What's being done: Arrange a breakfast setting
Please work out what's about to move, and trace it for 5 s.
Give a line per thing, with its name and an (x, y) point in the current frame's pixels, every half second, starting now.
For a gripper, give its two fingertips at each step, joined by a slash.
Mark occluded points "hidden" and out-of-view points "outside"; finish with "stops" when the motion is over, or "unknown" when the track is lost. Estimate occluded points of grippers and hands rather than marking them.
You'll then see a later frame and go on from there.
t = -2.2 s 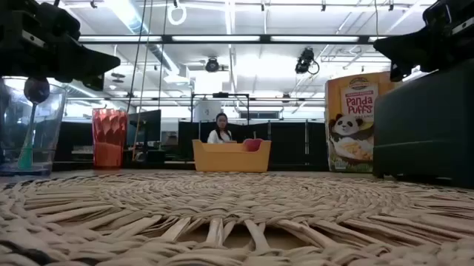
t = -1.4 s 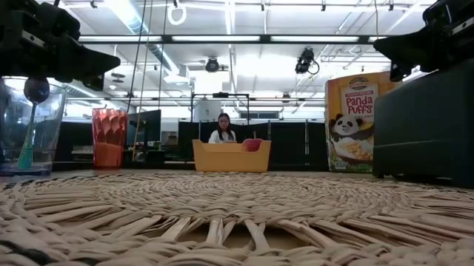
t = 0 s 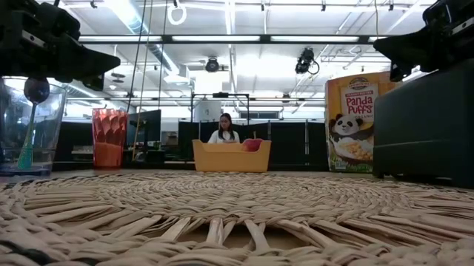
robot's left gripper: (119, 63)/(119, 63) (111, 4)/(111, 4) outside outside outside outside outside outside outside outside outside
robot's right gripper: (374, 45)/(373, 46) (374, 45)/(373, 46) (374, 45)/(373, 46) (374, 45)/(373, 46) (374, 45)/(373, 46) (377, 23)/(376, 24) outside (380, 11)/(380, 12) (381, 6)/(381, 7) outside (370, 17)/(370, 18)

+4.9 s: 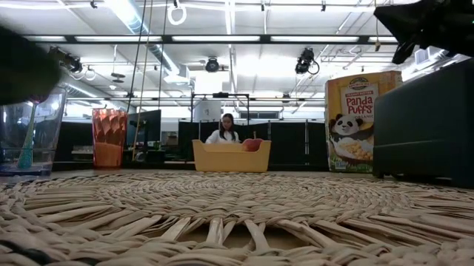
round woven placemat: (236, 214) (236, 215) (233, 215) (231, 216) (231, 217) (248, 210) (274, 196) (273, 192) (273, 187) (265, 186) (263, 186)
dark green plate: (21, 66) (102, 79) (127, 95) (126, 130) (121, 168) (133, 169) (152, 169) (152, 168) (152, 167) (140, 166) (133, 166)
robot's left gripper: outside outside outside outside outside outside (103, 22)/(96, 15) (120, 43)/(116, 39) (141, 20)/(139, 15) outside outside
robot's right gripper: (374, 12)/(373, 13) (357, 33)/(357, 33) (338, 39)/(337, 40) (317, 63)/(317, 64) (284, 134)/(284, 134) (257, 180)/(257, 180) (251, 179)/(251, 179) (306, 156)/(306, 156) (349, 191)/(349, 191) (315, 172)/(315, 172) (392, 56)/(391, 56)

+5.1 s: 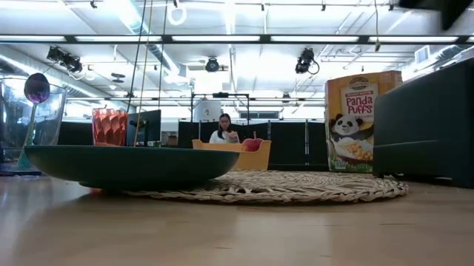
patterned ceramic bowl: hidden hidden hidden hidden hidden (358, 74) (268, 127) (256, 141) (246, 153) stops
robot's right gripper: (460, 27)/(459, 28) outside outside outside outside (337, 47)/(336, 49) (286, 131)/(285, 131) (277, 149)/(276, 149) (277, 149)/(269, 147) (329, 92)/(313, 93) (340, 185)/(319, 179)

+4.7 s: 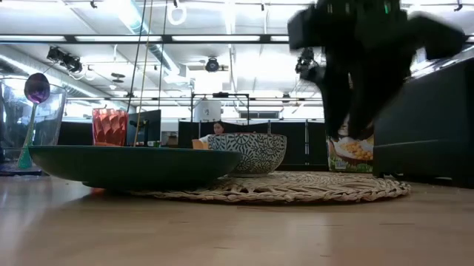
dark green plate: (136, 166) (127, 165) stops
robot's left gripper: outside outside outside outside outside outside (75, 3)/outside (72, 59)/(72, 59) (51, 79)/(49, 79) (40, 91)/(38, 92) (42, 91)/(42, 91)
robot's right gripper: (351, 142)/(331, 140) (320, 192)/(300, 187) (272, 93)/(261, 94) (265, 143)/(258, 143) (267, 134)/(266, 134) (264, 143)/(262, 143) (261, 93)/(255, 93) (269, 50)/(262, 54) (271, 46)/(267, 53) (265, 50)/(263, 56) (263, 52)/(261, 59)

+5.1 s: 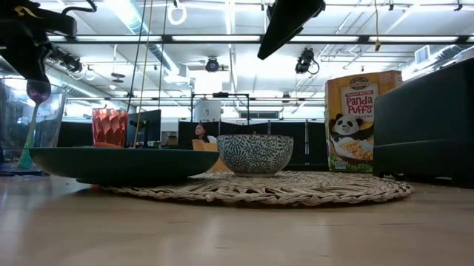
iridescent spoon: (33, 118) (34, 117) (36, 100) (65, 46) (102, 11) (146, 27) (190, 43) (202, 42) (202, 38) (273, 70) (366, 116)
clear bluish tumbler: (28, 126) (28, 126) (28, 126) (34, 126) (40, 126) stops
robot's left gripper: (43, 91)/(42, 91) (43, 91)/(43, 91) (48, 70)/(47, 70) (70, 14)/(70, 14) (82, 6)/(82, 6) (150, 30)/(150, 29) (165, 35)/(165, 34) (170, 32)/(170, 31) (167, 29)/(171, 20) outside outside
robot's right gripper: (263, 52)/(261, 59) (260, 57)/(259, 62) (246, 56)/(247, 60) (231, 43)/(233, 49) (208, 1)/(215, 5) (180, 11)/(196, 6) (186, 42)/(196, 36) (190, 47)/(192, 46) (191, 48)/(192, 47) (279, 81)/(280, 81) (369, 143)/(370, 143)

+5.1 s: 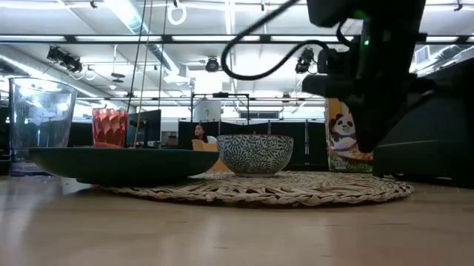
iridescent spoon: (385, 126) (367, 150) (351, 174) (354, 177) stops
robot's right gripper: (365, 152)/(366, 152) (348, 176)/(349, 176) (341, 175)/(348, 176) (346, 146)/(354, 146) (373, 65)/(383, 65) (393, 69)/(408, 70) (440, 72)/(457, 74) (435, 79)/(447, 80) (431, 87)/(433, 87) (439, 74)/(441, 74) (425, 35)/(427, 35)

